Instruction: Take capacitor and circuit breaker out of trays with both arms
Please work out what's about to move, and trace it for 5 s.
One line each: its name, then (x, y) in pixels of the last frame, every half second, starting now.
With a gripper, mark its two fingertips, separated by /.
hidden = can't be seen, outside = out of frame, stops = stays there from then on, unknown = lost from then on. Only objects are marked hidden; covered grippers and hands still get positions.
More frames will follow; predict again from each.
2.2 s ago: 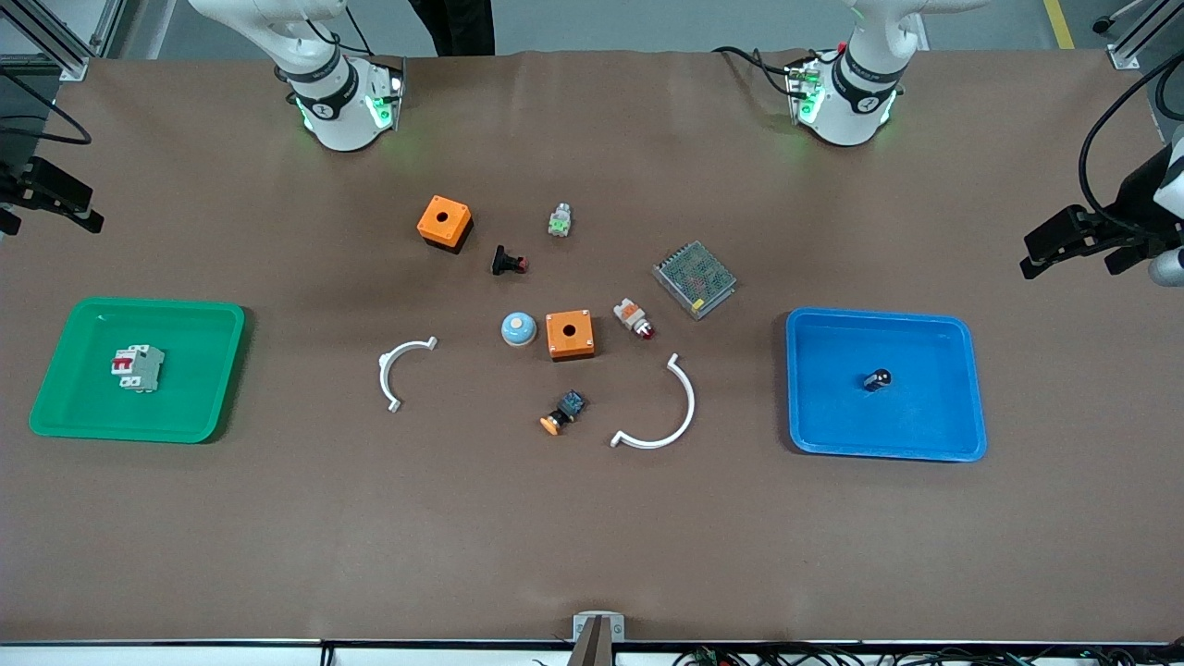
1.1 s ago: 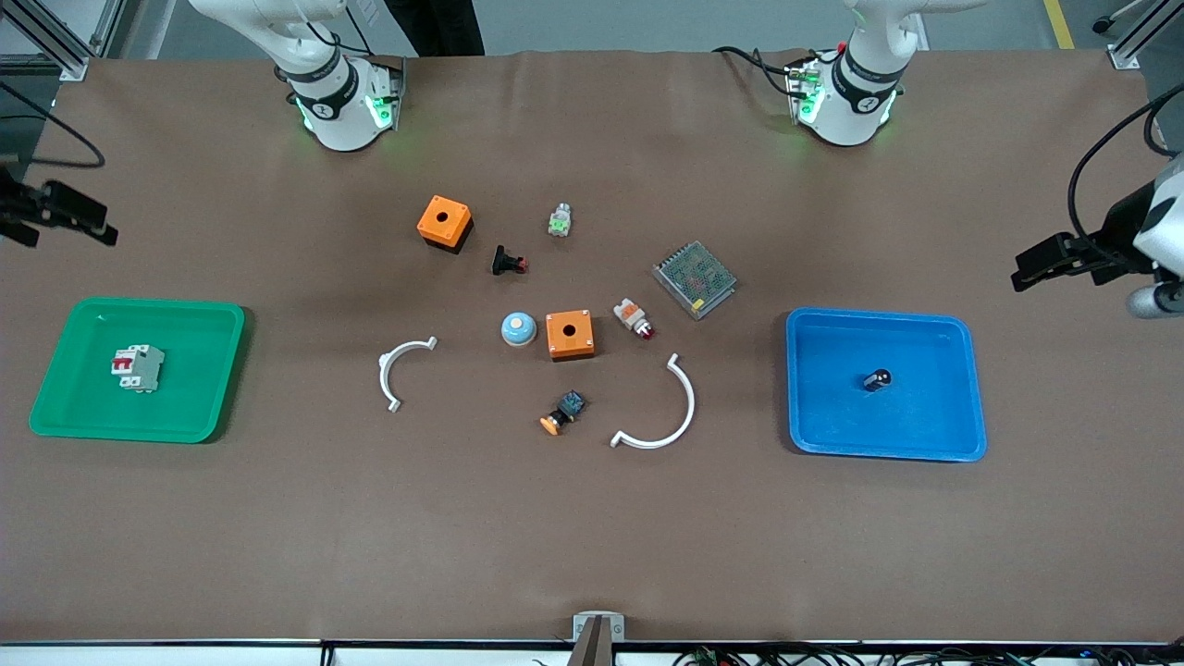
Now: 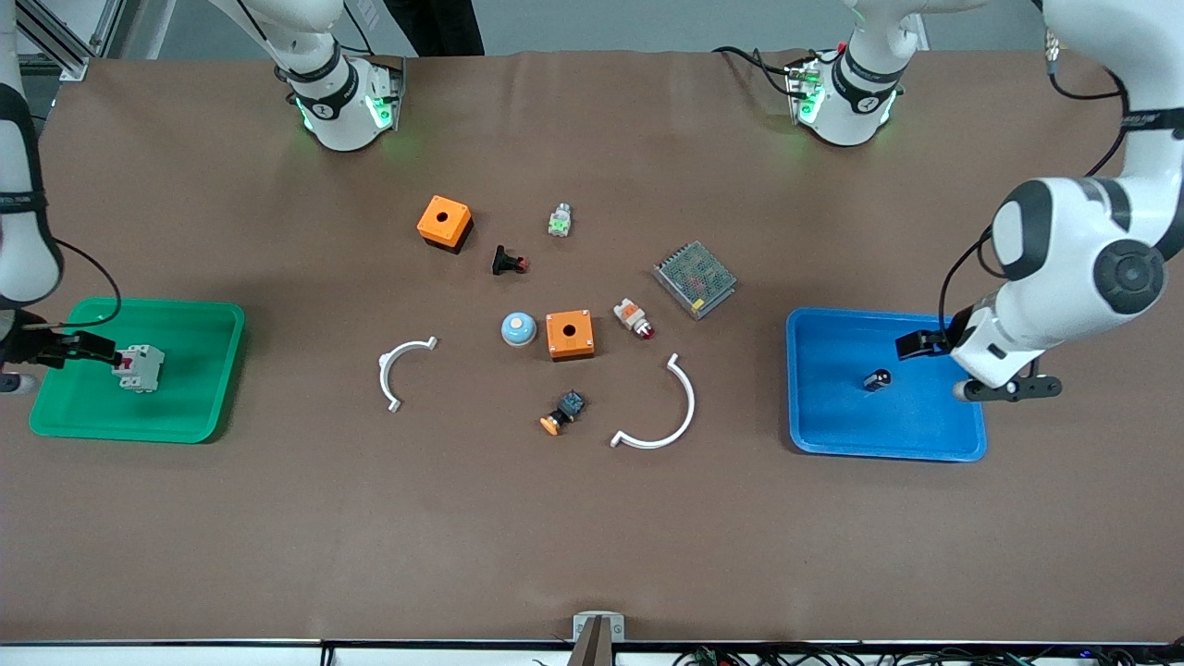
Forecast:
grey circuit breaker with red switches: (137, 368) (137, 368) (137, 368) (196, 371) (256, 375) (325, 377) (428, 376) (439, 380) (446, 385) stops
small black capacitor: (877, 379) (877, 379) (877, 379) (876, 379) (874, 378) (864, 376) (803, 369) (711, 378) (660, 394) hidden hidden
robot's left gripper: (903, 355)/(957, 352) (875, 373)/(925, 371) (860, 382)/(908, 380) (858, 385)/(900, 384) (866, 383)/(884, 382) (863, 381)/(880, 380) (803, 370)/(822, 368) (718, 381)/(736, 376) (670, 398)/(688, 392) (646, 393)/(663, 388) (645, 395)/(662, 389)
robot's right gripper: (61, 362)/(115, 360) (92, 368)/(143, 363) (113, 372)/(157, 367) (122, 375)/(143, 372) (132, 372)/(155, 371) (322, 379)/(343, 380) (421, 372)/(441, 374) (431, 377)/(451, 380) (437, 383)/(456, 386) (416, 382)/(461, 390) (318, 365)/(375, 368)

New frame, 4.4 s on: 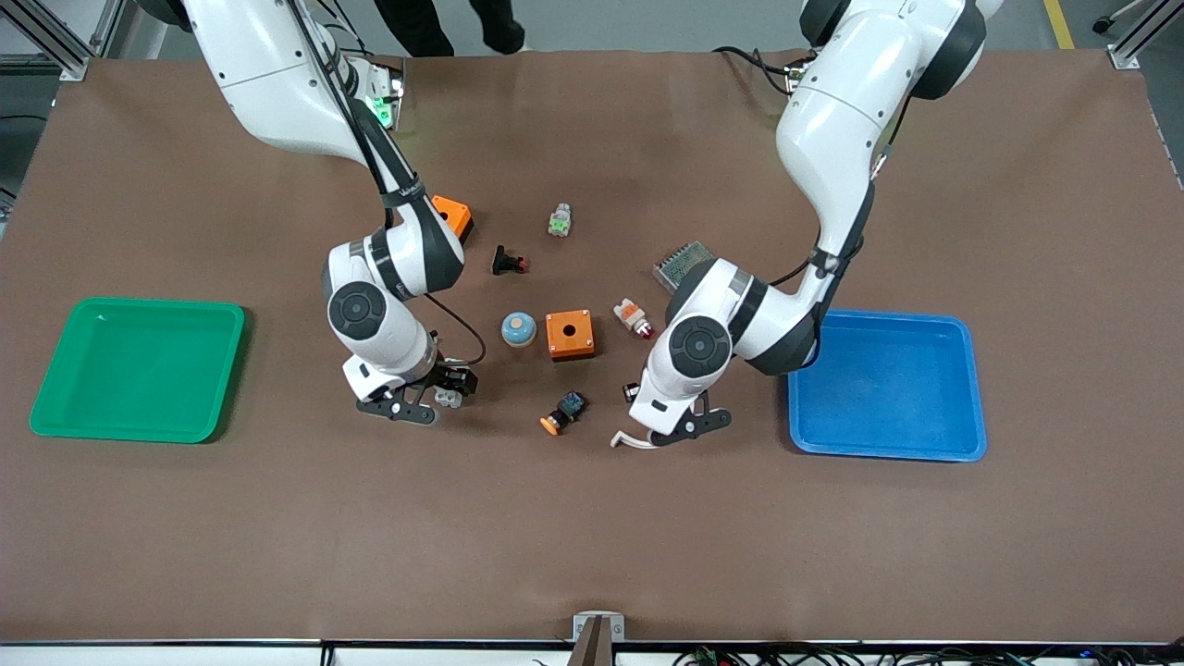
robot's left gripper: (647, 394)/(664, 388) (645, 394)/(662, 389) (636, 403)/(669, 392) (692, 410)/(746, 391) (818, 357)/(881, 347) (929, 308)/(994, 304) (973, 266)/(1041, 261) (993, 249)/(1066, 245) stops
robot's right gripper: (421, 383)/(463, 391) (333, 368)/(390, 372) (206, 331)/(269, 335) (106, 310)/(172, 315) (94, 310)/(161, 312) (68, 300)/(137, 304) (51, 279)/(122, 283) (24, 251)/(98, 255) (29, 229)/(102, 230) (31, 216)/(104, 217) (35, 218)/(109, 218)

